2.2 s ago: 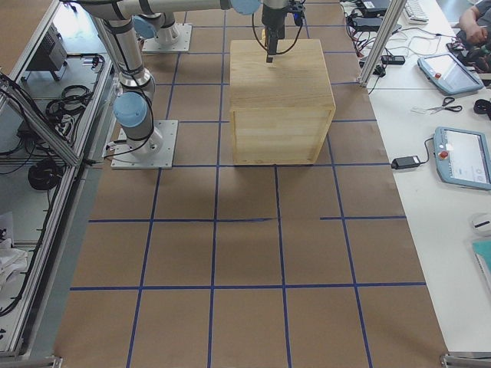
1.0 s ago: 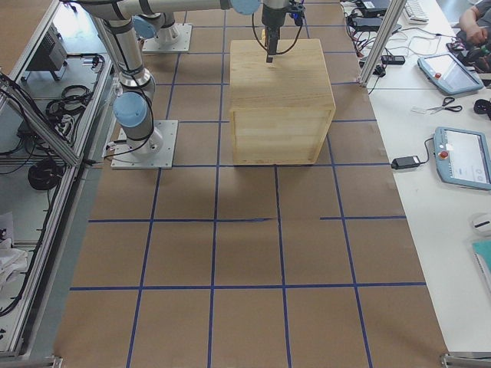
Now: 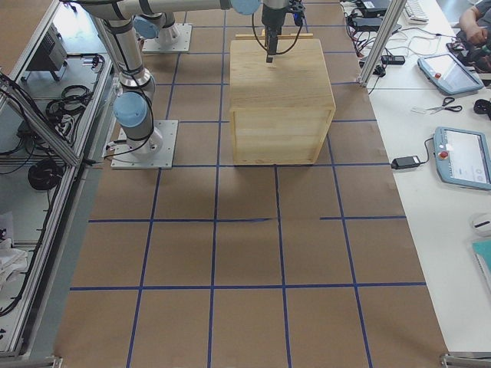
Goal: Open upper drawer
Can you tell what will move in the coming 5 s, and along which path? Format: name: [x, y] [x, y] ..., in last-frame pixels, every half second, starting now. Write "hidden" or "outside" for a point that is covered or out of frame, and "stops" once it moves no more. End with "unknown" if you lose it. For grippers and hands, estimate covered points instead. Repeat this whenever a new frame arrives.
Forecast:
wooden upper drawer: [275, 61] [275, 55] [274, 50] [274, 45] [274, 41] [274, 39] stops

